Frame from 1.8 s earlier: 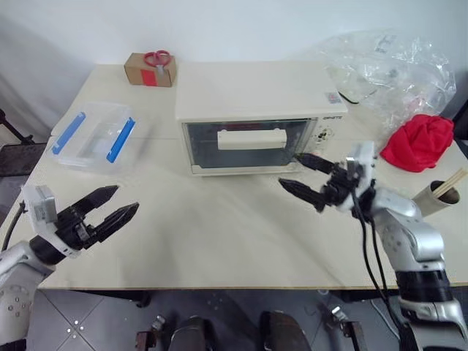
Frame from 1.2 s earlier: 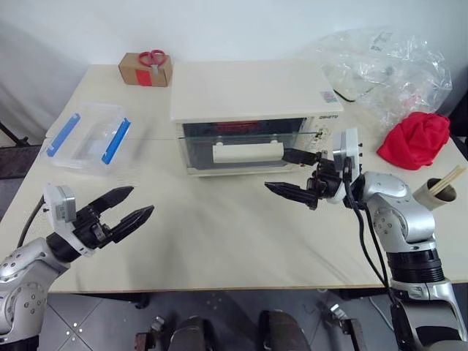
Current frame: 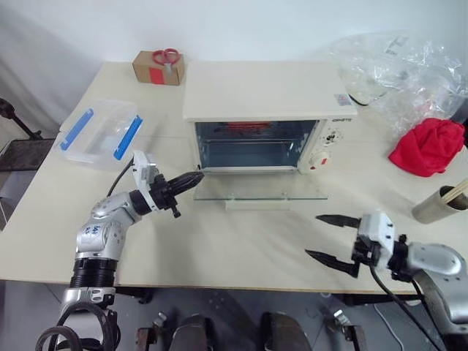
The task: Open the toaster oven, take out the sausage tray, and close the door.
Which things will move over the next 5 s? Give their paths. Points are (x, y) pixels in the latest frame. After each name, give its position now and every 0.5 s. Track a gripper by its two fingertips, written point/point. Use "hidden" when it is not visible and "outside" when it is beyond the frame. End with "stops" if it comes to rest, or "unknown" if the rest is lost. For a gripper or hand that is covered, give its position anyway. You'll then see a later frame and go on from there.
glass toaster oven door: (256, 187) (252, 198) (250, 202) (245, 203) (243, 203) (239, 207) (238, 208) (238, 206) (238, 205) (241, 204) (244, 203)
metal baking tray: (251, 128) (247, 128) (245, 127) (237, 127) (235, 127) (234, 130) (235, 131) (236, 135) (238, 140) (244, 159) (250, 181)
red sausage: (248, 124) (244, 124) (242, 124) (234, 123) (232, 123) (232, 127) (232, 128) (234, 132) (237, 136) (242, 156) (248, 178)
left gripper: (202, 173)/(204, 175) (187, 183)/(196, 192) (167, 188)/(184, 206) (158, 182)/(178, 197) (158, 178)/(179, 194) (163, 173)/(183, 189) (177, 147)/(195, 167) (185, 135)/(200, 154) (189, 127)/(203, 144) (187, 129)/(200, 148) (185, 133)/(197, 153)
right gripper: (315, 217)/(304, 250) (300, 185)/(286, 208) (265, 145)/(249, 156) (251, 139)/(245, 150) (246, 131)/(244, 144) (243, 136)/(244, 143) (243, 137)/(244, 142) (244, 143)/(245, 146) (246, 149)/(246, 152) (253, 171)/(255, 176) (260, 196)/(263, 201)

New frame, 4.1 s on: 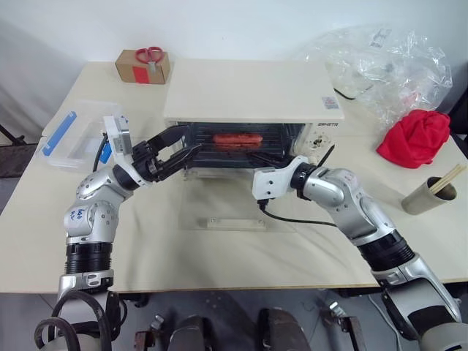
glass toaster oven door: (238, 205) (242, 204) (245, 203) (245, 203) (243, 203) (243, 203) (243, 203) (241, 204) (241, 204) (242, 204) (243, 183)
metal baking tray: (239, 142) (245, 163) (251, 185) (250, 178) (237, 189) (231, 189) (233, 190) (186, 203) (132, 223) (103, 220) (118, 221)
red sausage: (238, 138) (243, 160) (249, 183) (249, 178) (233, 188) (230, 189) (233, 192) (177, 197) (124, 214) (81, 214) (100, 213)
left gripper: (189, 127)/(203, 145) (187, 130)/(199, 149) (184, 134)/(196, 154) (161, 180)/(167, 192) (192, 179)/(195, 181) (200, 190)/(201, 194) (203, 192)/(204, 195) (154, 215)/(155, 219) (107, 241)/(110, 243) (87, 243)/(91, 244) (100, 240)/(104, 242)
right gripper: (247, 152)/(248, 155) (254, 176)/(256, 181) (261, 200)/(265, 206) (263, 195)/(265, 200) (250, 203)/(253, 208) (247, 205)/(250, 209) (252, 189)/(249, 221) (311, 191)/(304, 210) (320, 206)/(320, 208) (289, 216)/(289, 218) (294, 192)/(294, 196)

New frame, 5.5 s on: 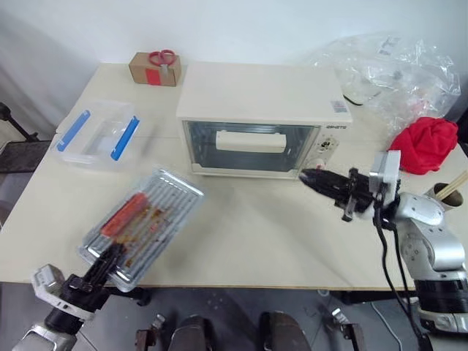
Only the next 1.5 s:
glass toaster oven door: (250, 149) (255, 149) (271, 151) (276, 152)
metal baking tray: (142, 228) (211, 231) (259, 230) (272, 236)
red sausage: (124, 214) (198, 214) (251, 208) (268, 214)
left gripper: (119, 243)/(122, 246) (179, 234)/(181, 237) (229, 222)/(229, 225) (246, 221)/(246, 223)
right gripper: (301, 170)/(299, 176) (314, 213)/(306, 257) (358, 232)/(341, 269) (361, 228)/(342, 264)

